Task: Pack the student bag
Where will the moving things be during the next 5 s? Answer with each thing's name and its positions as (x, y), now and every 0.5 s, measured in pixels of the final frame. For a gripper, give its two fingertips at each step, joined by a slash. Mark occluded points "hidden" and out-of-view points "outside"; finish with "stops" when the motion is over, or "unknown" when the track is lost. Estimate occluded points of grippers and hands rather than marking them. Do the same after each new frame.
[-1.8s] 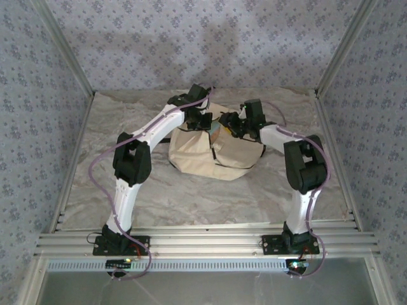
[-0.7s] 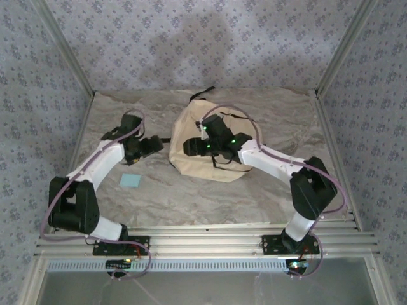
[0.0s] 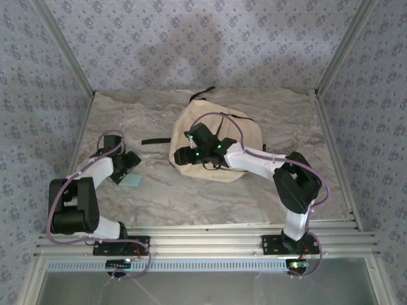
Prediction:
light blue sticky note pad: (130, 180) (163, 171) (163, 171) (164, 171) (164, 171) (165, 170) (168, 158) (194, 144) (236, 142) (243, 141) (241, 139)
robot's left gripper: (123, 176)/(137, 162) (158, 165)/(173, 153) (140, 159)/(154, 143) (121, 168)/(133, 150) (124, 169)/(135, 151) (125, 169)/(136, 151) (130, 161)/(140, 143) (161, 150)/(169, 134) (195, 136)/(212, 130) (207, 135)/(220, 138) (212, 136)/(212, 136)
robot's right gripper: (177, 158)/(190, 157) (178, 159)/(191, 158) (166, 162)/(177, 157) (158, 169)/(166, 159) (160, 182)/(168, 163) (163, 173)/(167, 164) (163, 162)/(170, 157) (186, 140)/(194, 139) (236, 136)/(245, 139) (249, 140)/(259, 144) (239, 136)/(248, 140)

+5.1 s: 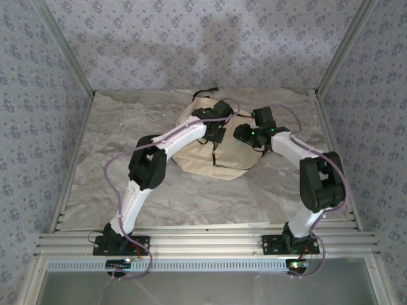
beige backpack: (217, 140) (218, 140) (219, 140) (219, 140) (219, 140) (219, 140) (220, 140) (220, 140) (219, 146) (216, 153) (221, 151)
light blue sticky note pad: (240, 139) (231, 136) (221, 133) hidden hidden hidden hidden hidden hidden hidden hidden
robot's left gripper: (212, 136)/(213, 136) (212, 131)/(213, 131) (212, 133)/(212, 133) (211, 133)/(211, 133) (199, 134)/(216, 133) (180, 150)/(197, 146) (181, 158)/(197, 152) (179, 153)/(193, 145) (177, 137)/(190, 129) (166, 148)/(180, 138) (186, 157)/(194, 145)
robot's right gripper: (236, 134)/(244, 138) (221, 127)/(230, 133) (220, 128)/(225, 132) (217, 128)/(222, 133) (222, 131)/(228, 134) (213, 158)/(220, 158) (216, 162)/(220, 162) (220, 151)/(221, 151) (199, 152)/(199, 152) (200, 144)/(200, 144) (195, 145)/(195, 145)

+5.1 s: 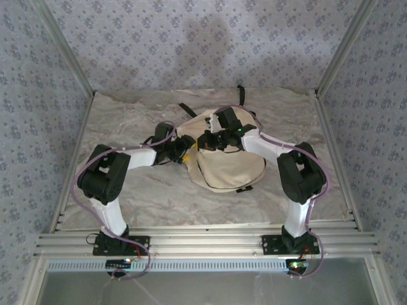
beige backpack: (222, 151) (223, 149) (214, 149) (207, 149) (207, 149) (208, 149) (215, 147) (225, 142) (220, 145) stops
robot's left gripper: (189, 155)/(195, 144) (194, 143)/(194, 143) (181, 148)/(181, 147) (176, 149)/(177, 148) (177, 148)/(177, 148) (178, 149)/(178, 148) (182, 146)/(182, 146) (178, 144)/(184, 136) (194, 138)/(200, 138) (200, 139)/(208, 140) (204, 140)/(208, 141)
robot's right gripper: (196, 146)/(197, 146) (203, 145)/(203, 145) (241, 132)/(242, 132) (212, 138)/(220, 139) (191, 143)/(201, 144) (194, 145)/(194, 145) (213, 138)/(213, 138) (209, 135)/(209, 135) (207, 129)/(207, 129) stops

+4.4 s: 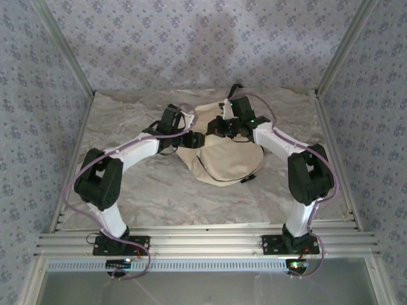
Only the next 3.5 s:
beige backpack: (221, 145) (220, 146) (220, 146) (219, 147) (216, 148) (213, 149) stops
robot's left gripper: (196, 140)/(204, 141) (202, 140)/(209, 141) (206, 141)/(206, 141) (200, 148)/(200, 148) (199, 146)/(199, 146) (177, 140)/(196, 141) (119, 137)/(141, 131) (104, 151)/(126, 145)
robot's right gripper: (207, 130)/(207, 130) (208, 130)/(208, 130) (217, 128)/(217, 128) (246, 126)/(247, 127) (252, 126)/(253, 126) (267, 117)/(282, 125) (275, 150)/(294, 154) (275, 149)/(296, 150)

